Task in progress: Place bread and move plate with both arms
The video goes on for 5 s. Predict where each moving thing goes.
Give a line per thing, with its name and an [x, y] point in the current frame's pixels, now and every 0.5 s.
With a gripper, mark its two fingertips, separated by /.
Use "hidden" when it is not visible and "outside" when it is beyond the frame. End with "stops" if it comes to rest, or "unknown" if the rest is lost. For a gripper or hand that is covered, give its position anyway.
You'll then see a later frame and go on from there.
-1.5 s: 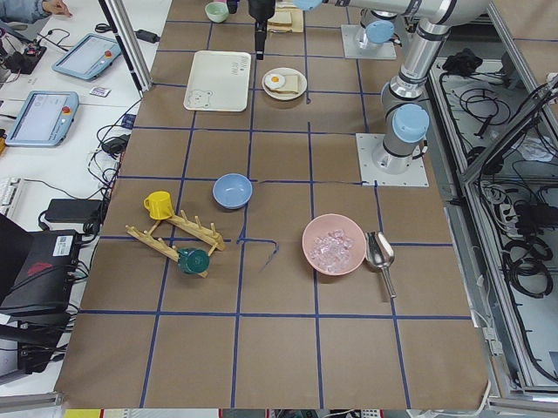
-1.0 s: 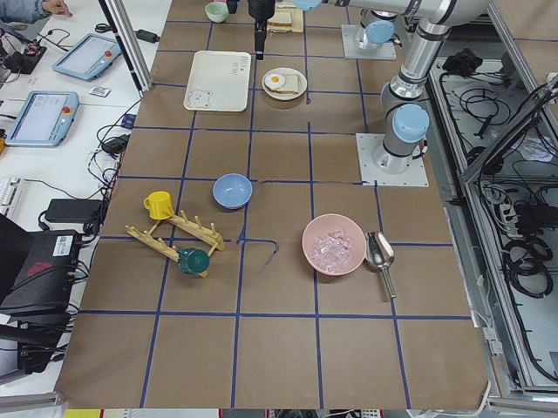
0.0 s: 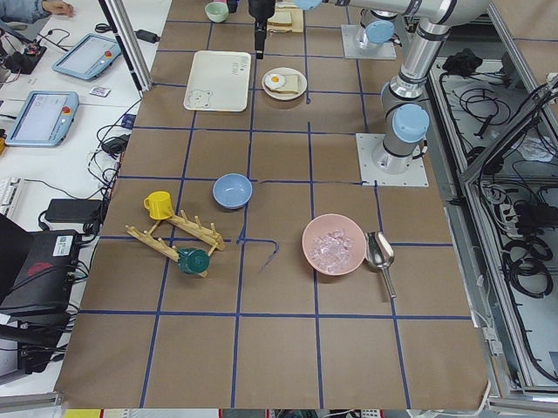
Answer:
robot's right gripper: outside outside outside outside outside outside outside outside [272, 8]/outside [269, 19]/[274, 7] [268, 22]/[274, 11]

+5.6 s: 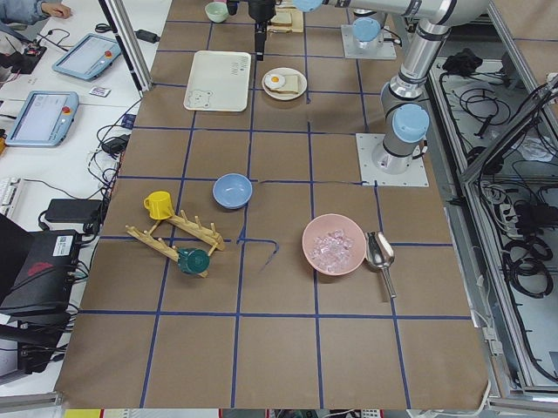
plain bread slice: [280, 18] [280, 18] [279, 17] [276, 14] [273, 10] [271, 11] [272, 28] [273, 44] [283, 57] [284, 63] [283, 67]
robot's right gripper: [270, 25]/[275, 15] [272, 25]/[275, 18] [272, 24]/[274, 21] [270, 19]/[271, 17] [268, 4]/[268, 2] outside [258, 20]/[259, 18] [266, 38]/[267, 36] [277, 52]/[278, 50] [281, 58]/[282, 56] [279, 65]/[280, 63]

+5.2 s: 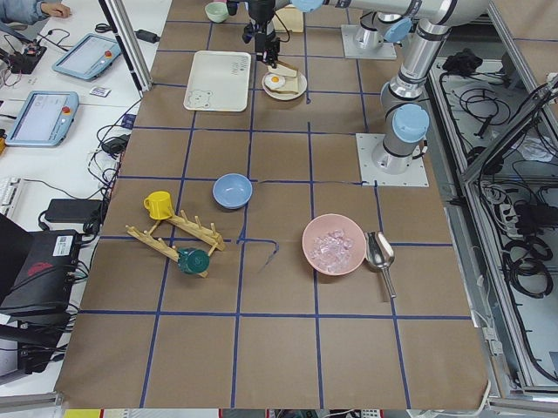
robot's left gripper: [260, 62]/[261, 44] [260, 62]/[261, 44] [260, 62]/[261, 44] [263, 62]/[265, 45] [271, 66]/[273, 49] [272, 78]/[273, 61] [275, 91]/[276, 74] [281, 100]/[280, 84] [286, 106]/[285, 90] stops
robot's right gripper: [276, 68]/[277, 65] [263, 70]/[271, 57] [254, 47]/[262, 34] [255, 17]/[261, 4] outside outside stops

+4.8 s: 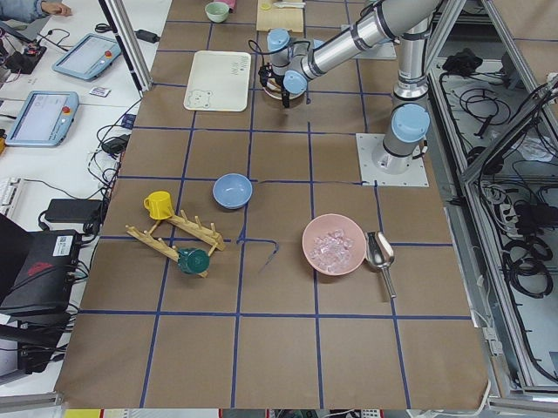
plain bread slice: [280, 77] [280, 77] [280, 77] [280, 77] [276, 72] [272, 66] [258, 60] [227, 53] [217, 56] [218, 63] [218, 70]
cream plate with bread and fried egg: [284, 84] [284, 84] [284, 84] [284, 84] [281, 78] [276, 72] [262, 66] [231, 60] [221, 62] [221, 69] [221, 76]
robot's left gripper: [288, 107]/[287, 93] [288, 107]/[288, 93] [287, 108]/[287, 94] [287, 106]/[287, 96] [286, 97]/[286, 96] [280, 89]/[280, 88] [266, 80]/[266, 80] [233, 72]/[233, 71] [215, 87]/[215, 86] [218, 93]/[218, 92] [221, 93]/[221, 92]

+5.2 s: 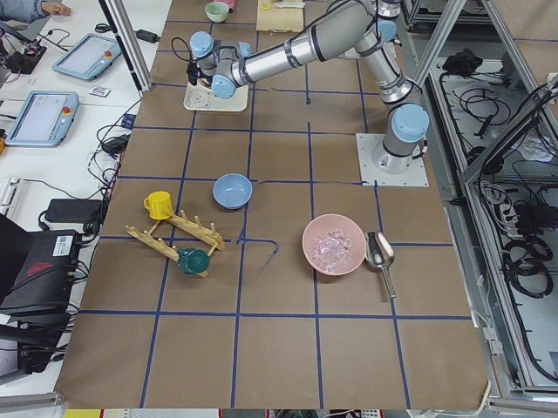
robot's left gripper: [223, 94]/[223, 93] [222, 95]/[222, 87] [222, 89]/[224, 72] [242, 61]/[245, 45] [254, 61]/[258, 45] [254, 61]/[256, 44] [253, 62]/[255, 45] stops

